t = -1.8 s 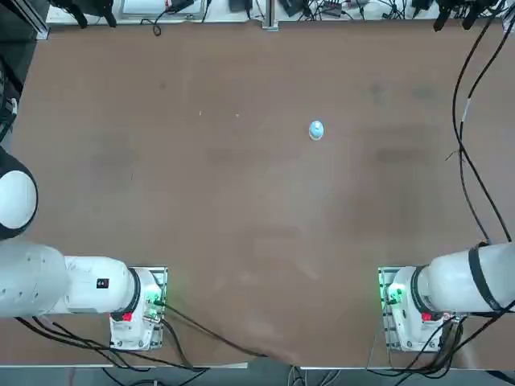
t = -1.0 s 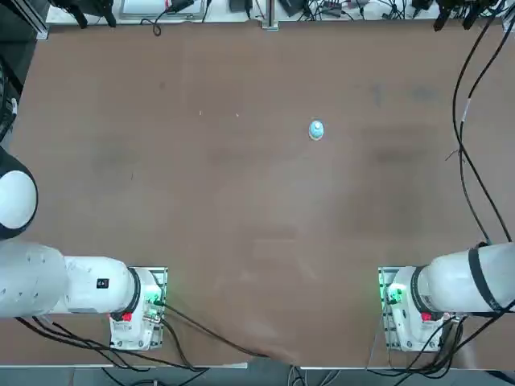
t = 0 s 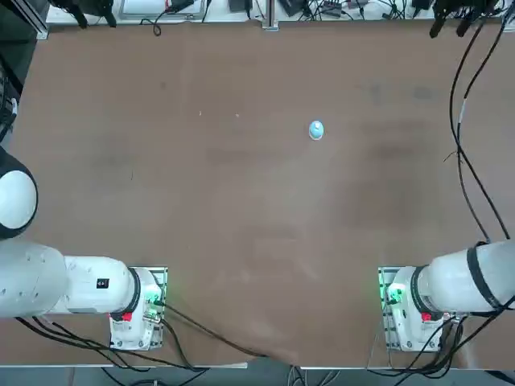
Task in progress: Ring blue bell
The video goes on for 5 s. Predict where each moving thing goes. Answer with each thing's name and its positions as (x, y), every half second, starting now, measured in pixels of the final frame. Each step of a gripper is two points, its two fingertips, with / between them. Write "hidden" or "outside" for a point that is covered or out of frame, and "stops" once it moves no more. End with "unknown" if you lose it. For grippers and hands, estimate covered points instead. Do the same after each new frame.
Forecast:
right gripper: (432, 37)/(459, 35) (437, 43)/(447, 43) (439, 43)/(446, 43) (412, 53)/(418, 53) (369, 70)/(374, 70) (335, 91)/(340, 91) (318, 109)/(323, 109) (316, 118)/(321, 118) (315, 121)/(320, 121) stops

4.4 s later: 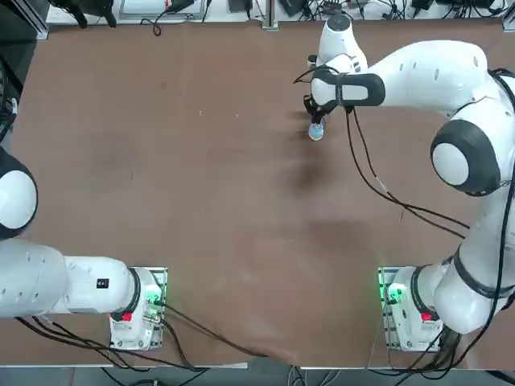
right gripper: (314, 124)/(319, 124) (314, 124)/(319, 124) (315, 124)/(320, 124) (315, 125)/(320, 125) (315, 126)/(320, 126) (315, 126)/(320, 126) (315, 127)/(320, 127) (315, 127)/(320, 127) (316, 125)/(321, 125) (323, 117)/(328, 117) (337, 97)/(345, 98)

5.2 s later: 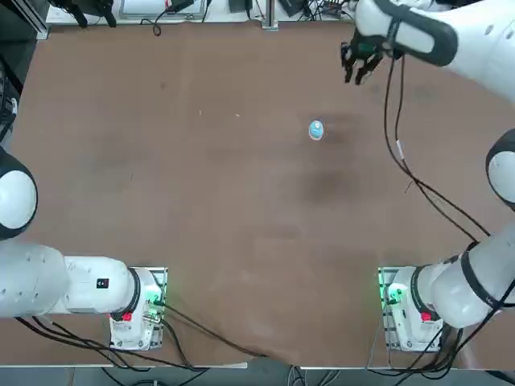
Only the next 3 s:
right gripper: (347, 82)/(357, 84) (363, 62)/(388, 65) (417, 41)/(446, 43) (432, 28)/(461, 27) (439, 27)/(468, 24) (437, 35)/(466, 32) (436, 37)/(465, 35)

